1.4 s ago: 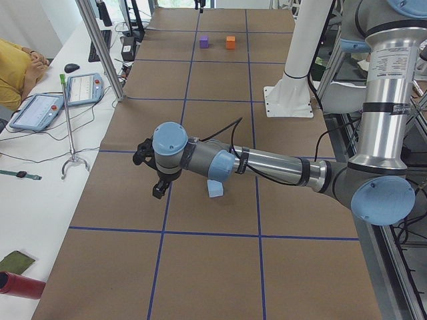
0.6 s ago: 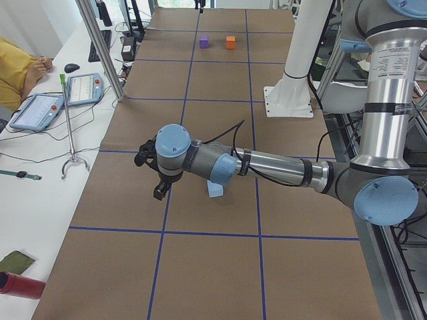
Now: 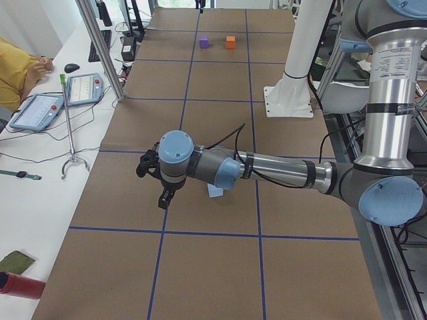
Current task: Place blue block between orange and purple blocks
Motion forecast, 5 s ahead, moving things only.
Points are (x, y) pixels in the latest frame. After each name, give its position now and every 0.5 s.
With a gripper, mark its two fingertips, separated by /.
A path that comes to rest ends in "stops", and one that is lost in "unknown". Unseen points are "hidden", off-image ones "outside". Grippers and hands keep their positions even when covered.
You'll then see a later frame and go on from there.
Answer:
light blue block: (215, 187) (215, 187) (215, 187) (215, 187) (215, 187) (215, 187) (215, 187) (215, 187) (215, 187) (213, 184) (208, 174)
robot's left gripper: (167, 205)/(178, 183) (169, 213)/(179, 190) (181, 222)/(189, 199) (188, 203)/(193, 183) (198, 187)/(199, 169) (201, 187)/(202, 170) (209, 191)/(209, 174) (217, 195)/(216, 178) (220, 193)/(219, 177) (221, 195)/(219, 179) (217, 190)/(216, 178)
robot's right gripper: (202, 13)/(198, 9) (204, 9)/(201, 4) (210, 8)/(207, 2) (212, 10)/(209, 4) stops

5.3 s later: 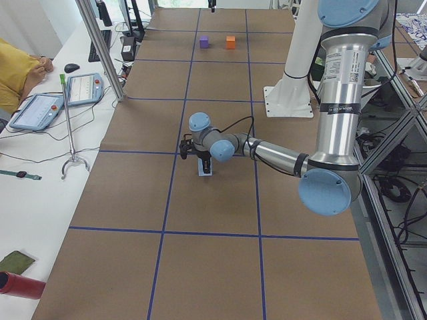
light blue block: (205, 167) (208, 128) (210, 97) (213, 82) (214, 82) (215, 82) (216, 83) hidden hidden hidden hidden
robot's left gripper: (208, 173)/(208, 164) (203, 134)/(205, 125) (213, 99)/(215, 92) (216, 85)/(217, 79) (218, 84)/(219, 79) (218, 83)/(220, 75) (217, 80)/(219, 70) (213, 99)/(216, 87) (204, 113)/(207, 101) (202, 116)/(205, 105) (203, 117)/(205, 105)
robot's right gripper: (213, 12)/(210, 7) (213, 12)/(210, 7) (213, 12)/(210, 8) (213, 14)/(210, 9) (213, 15)/(211, 11) (213, 17)/(211, 13) (210, 24)/(209, 19) (209, 50)/(209, 45) (214, 73)/(214, 67) (212, 82)/(211, 75) (213, 86)/(213, 79)

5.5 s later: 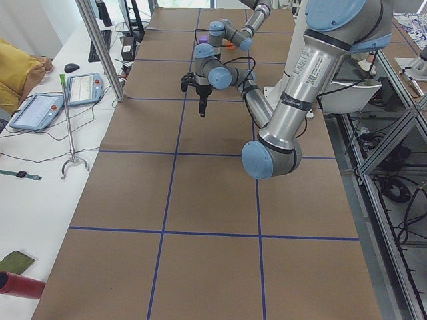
robot's right gripper: (211, 81)/(211, 76) (209, 60)/(209, 56) (211, 44)/(211, 40) (214, 40)/(215, 36) (215, 41)/(216, 36) (215, 41)/(216, 37) (214, 41)/(215, 37) stops

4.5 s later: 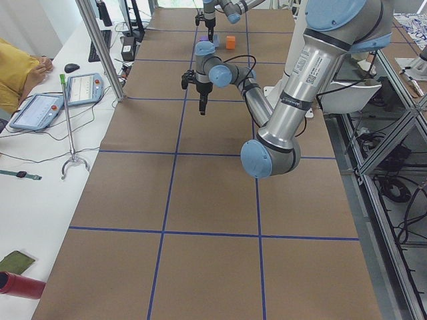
robot's left gripper: (203, 115)/(205, 103) (203, 114)/(206, 102) (203, 113)/(206, 101) (197, 118)/(201, 106) (181, 146)/(189, 132) (160, 191)/(170, 171) (166, 213)/(174, 189) (173, 222)/(180, 197) (172, 224)/(177, 199) (174, 227)/(179, 202) (175, 231)/(180, 206)
robot's right gripper: (212, 43)/(213, 39) (212, 43)/(213, 36) (212, 40)/(212, 33) (208, 24)/(209, 18) (208, 6)/(208, 1) outside (211, 2)/outside (210, 3)/outside (208, 3)/outside (207, 6)/(207, 1) (207, 6)/(206, 1)

